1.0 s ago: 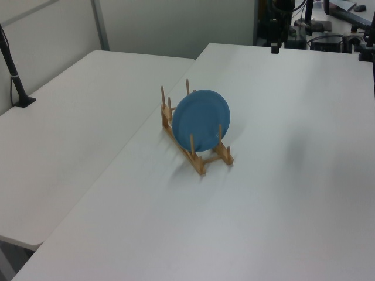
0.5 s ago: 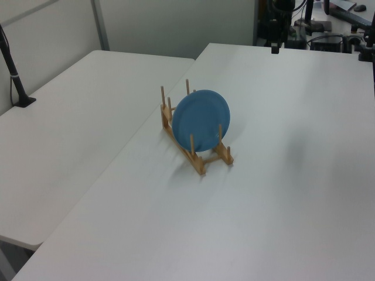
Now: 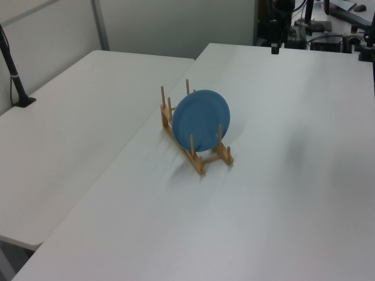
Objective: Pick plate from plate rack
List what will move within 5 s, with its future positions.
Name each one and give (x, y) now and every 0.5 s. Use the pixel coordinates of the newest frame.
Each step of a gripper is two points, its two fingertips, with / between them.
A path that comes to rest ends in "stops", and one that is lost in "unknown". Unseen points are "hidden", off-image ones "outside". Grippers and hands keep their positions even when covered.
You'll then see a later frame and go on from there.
blue plate: (201, 121) (201, 121) (201, 121) (201, 121) (201, 121) (201, 121) (201, 121) (201, 121) (201, 121) (194, 118) (190, 113)
gripper: (283, 43)/(275, 54) (283, 44)/(275, 54) (270, 40)/(263, 51) (243, 35)/(240, 53) (218, 44)/(214, 68) (211, 68)/(205, 92) (208, 73)/(203, 95) (205, 84)/(203, 100) (203, 86)/(202, 95) (202, 89)/(202, 91) (200, 84)/(200, 86)

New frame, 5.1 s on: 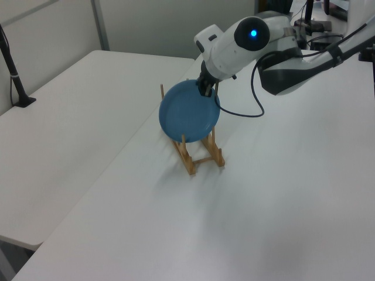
blue plate: (189, 111) (188, 101) (188, 77) (203, 65) (239, 67) (260, 90) (266, 119) (269, 127) stops
gripper: (199, 82)/(199, 84) (198, 72)/(198, 73) (202, 43)/(202, 44) (217, 41)/(216, 42) (252, 48)/(252, 49) (270, 75)/(269, 76) (271, 103)/(271, 103) (272, 112)/(272, 112) (276, 109)/(275, 115) (270, 82)/(265, 92) (281, 54)/(274, 67)

